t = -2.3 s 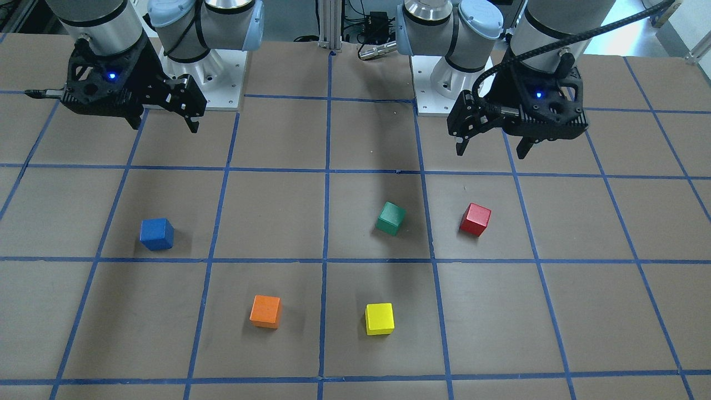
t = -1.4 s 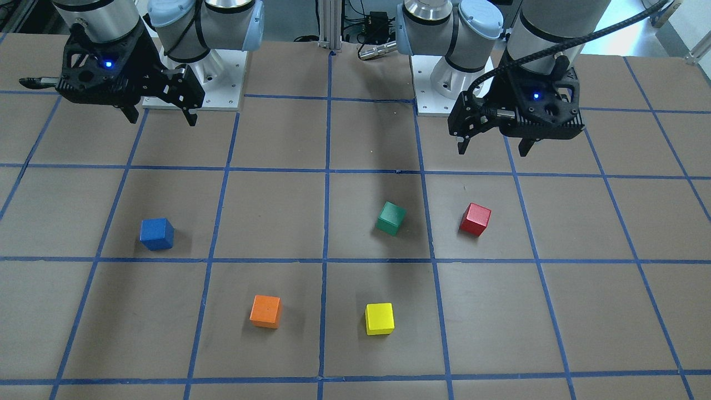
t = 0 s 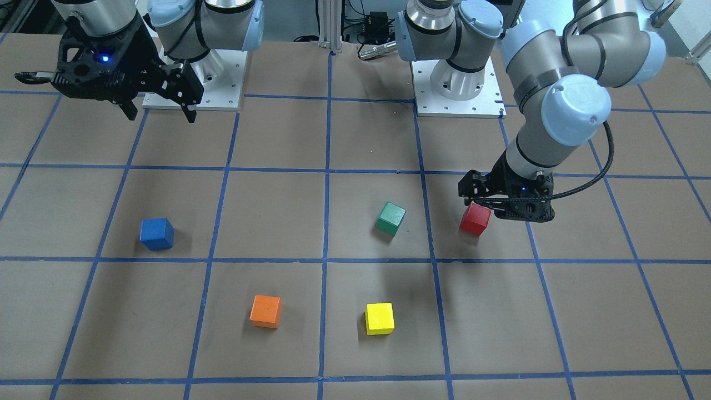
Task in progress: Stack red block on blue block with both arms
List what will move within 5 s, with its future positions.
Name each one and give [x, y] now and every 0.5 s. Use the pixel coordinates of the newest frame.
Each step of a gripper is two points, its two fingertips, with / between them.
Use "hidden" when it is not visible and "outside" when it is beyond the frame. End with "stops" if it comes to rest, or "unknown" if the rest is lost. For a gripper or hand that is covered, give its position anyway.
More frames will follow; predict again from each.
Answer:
red block: [475, 219] [475, 221] [475, 223] [460, 226] [408, 233] [359, 239] [328, 245] [322, 249] [315, 253] [310, 256] [310, 256]
robot's left gripper: [510, 206]/[467, 202] [495, 216]/[457, 211] [484, 220]/[457, 215] [478, 225]/[456, 221] [430, 227]/[406, 225] [366, 233]/[341, 234] [336, 241]/[312, 242] [340, 242]/[300, 244] [381, 237]/[335, 236] [474, 184]/[422, 178] [516, 141]/[461, 133]
robot's right gripper: [192, 120]/[138, 118] [188, 114]/[133, 110] [187, 114]/[132, 111] [188, 112]/[133, 109] [187, 112]/[133, 108] [184, 112]/[128, 108] [184, 112]/[128, 110] [185, 114]/[129, 112] [187, 118]/[133, 116] [211, 161]/[160, 153] [276, 209]/[232, 195]

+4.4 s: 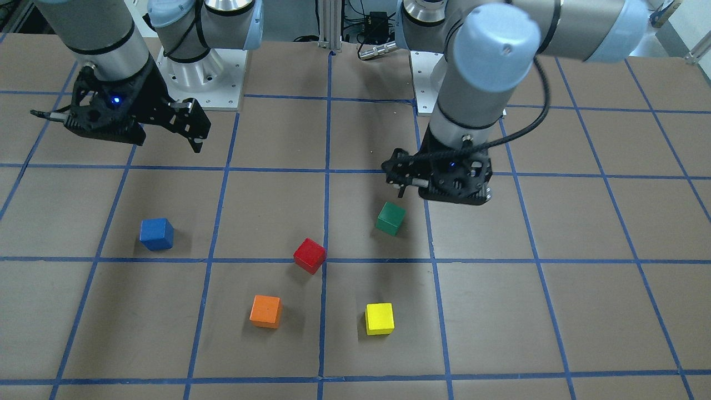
red block: [310, 256] [310, 256] [310, 256] [310, 256] [311, 256] [311, 257] [310, 259] [310, 261] [271, 247] [226, 231] [182, 218]
robot's left gripper: [453, 199]/[403, 193] [511, 144]/[456, 136] [519, 142]/[463, 134] stops
robot's right gripper: [199, 149]/[147, 143] [263, 201]/[217, 187] [299, 228]/[258, 211] [318, 239]/[279, 225] [327, 247]/[289, 234] [329, 251]/[293, 238] [330, 256]/[294, 242] [323, 258]/[301, 250] [316, 259]/[294, 251] [261, 239]/[234, 234] [198, 212]/[171, 212]

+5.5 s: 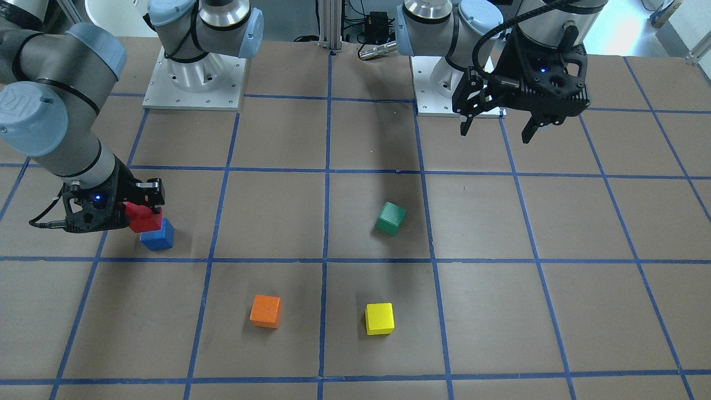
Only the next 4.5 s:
robot's right gripper: [159, 211]/[132, 214] [156, 213]/[129, 217] [159, 218]/[133, 222] [159, 218]/[133, 222] [163, 218]/[128, 222] [158, 191]/[110, 194] [159, 143]/[106, 144] [201, 131]/[147, 128] [206, 117]/[153, 114] [204, 110]/[150, 106]

